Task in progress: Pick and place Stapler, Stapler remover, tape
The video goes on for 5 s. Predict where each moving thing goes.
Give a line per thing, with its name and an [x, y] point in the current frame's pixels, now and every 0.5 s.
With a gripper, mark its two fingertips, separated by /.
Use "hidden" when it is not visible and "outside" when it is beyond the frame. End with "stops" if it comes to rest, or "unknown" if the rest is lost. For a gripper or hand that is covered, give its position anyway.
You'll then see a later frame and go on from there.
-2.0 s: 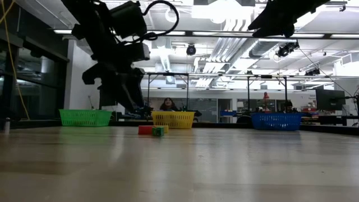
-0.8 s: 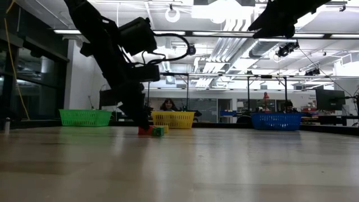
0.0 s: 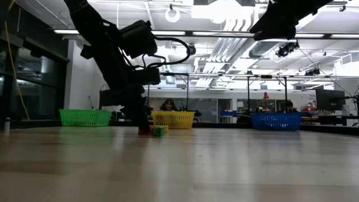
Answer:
red block: [146, 130] [146, 130] [136, 120] [118, 105] [105, 104] [95, 105] hidden hidden hidden hidden hidden
robot's left gripper: [147, 131]/[148, 132] [147, 131]/[148, 131] [137, 122]/[138, 123] [121, 102]/[123, 103] [101, 102]/[103, 103] [92, 107]/[94, 108] [90, 109]/[97, 112] [104, 108]/[109, 110] [136, 101]/[137, 101] [151, 97]/[149, 98] [161, 101]/[160, 103]

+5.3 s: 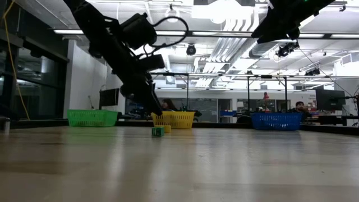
yellow block: [164, 129] [164, 129] [164, 129] [160, 127] [154, 124] [136, 116] [110, 106] [105, 108] hidden hidden hidden
green plastic basket: [93, 118] [93, 118] [93, 118] [93, 118] [93, 118] [93, 118] [93, 118] [93, 118] [93, 118] [96, 118] [106, 118]
robot's left gripper: [162, 111]/[161, 115] [162, 117]/[164, 121] [160, 128]/[163, 132] [163, 132]/[165, 134] [162, 132]/[163, 132] [135, 113]/[137, 114] [112, 108]/[114, 108] [102, 109]/[104, 110] [100, 109]/[104, 111] [100, 109]/[105, 111] [122, 110]/[124, 110]

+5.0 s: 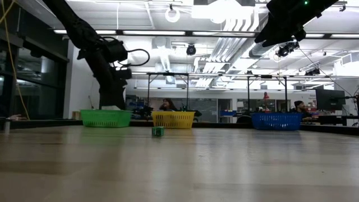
green cube: [158, 132] [158, 132] [158, 132] [158, 132] [158, 132] [158, 132] [158, 132] [158, 132] [154, 132] [150, 131] [142, 118]
robot's left gripper: [122, 110]/[124, 110] [123, 101]/[125, 101] [135, 84]/[135, 84] [147, 78]/[146, 75] [158, 71]/[151, 72] [164, 96]/[146, 102] [171, 117]/[148, 124] [170, 127]/[147, 133] [161, 138]/[144, 141] [152, 141]/[146, 142] [153, 119]/[150, 119]
robot's right gripper: [255, 43]/[262, 46] [255, 43]/[261, 46] [255, 43]/[261, 46] [255, 42]/[260, 46] [255, 42]/[259, 47] [257, 44]/[260, 49] [260, 47]/[262, 52] [261, 51]/[263, 55] stops

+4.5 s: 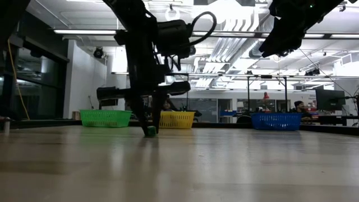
green cube: [150, 131] [142, 118] [133, 104] [116, 108] hidden hidden hidden hidden hidden hidden hidden
robot's left gripper: [152, 141]/[146, 142] [153, 119]/[150, 119] [132, 106]/[132, 107] [113, 108]/[114, 109] [107, 116]/[109, 116] [107, 107]/[110, 108] [108, 104]/[113, 106] [114, 90]/[117, 91] [128, 79]/[131, 79] [118, 74]/[121, 72] [107, 71]/[108, 67]
robot's right gripper: [259, 52]/[262, 56] [259, 52]/[262, 56] [259, 53]/[263, 56] [259, 52]/[263, 56] [259, 52]/[263, 56] [259, 52]/[263, 56] [259, 52]/[263, 56] [267, 43]/[270, 51] [291, 34]/[293, 43] [293, 34]/[291, 48] [297, 21]/[290, 38]

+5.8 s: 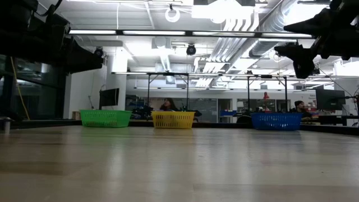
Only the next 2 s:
robot's left gripper: [101, 68]/[102, 63] [99, 75]/[100, 73] [97, 82]/[94, 82] [97, 82]/[93, 83] [97, 61]/[93, 58]
robot's right gripper: [283, 30]/[275, 47] [282, 47]/[275, 60] stops

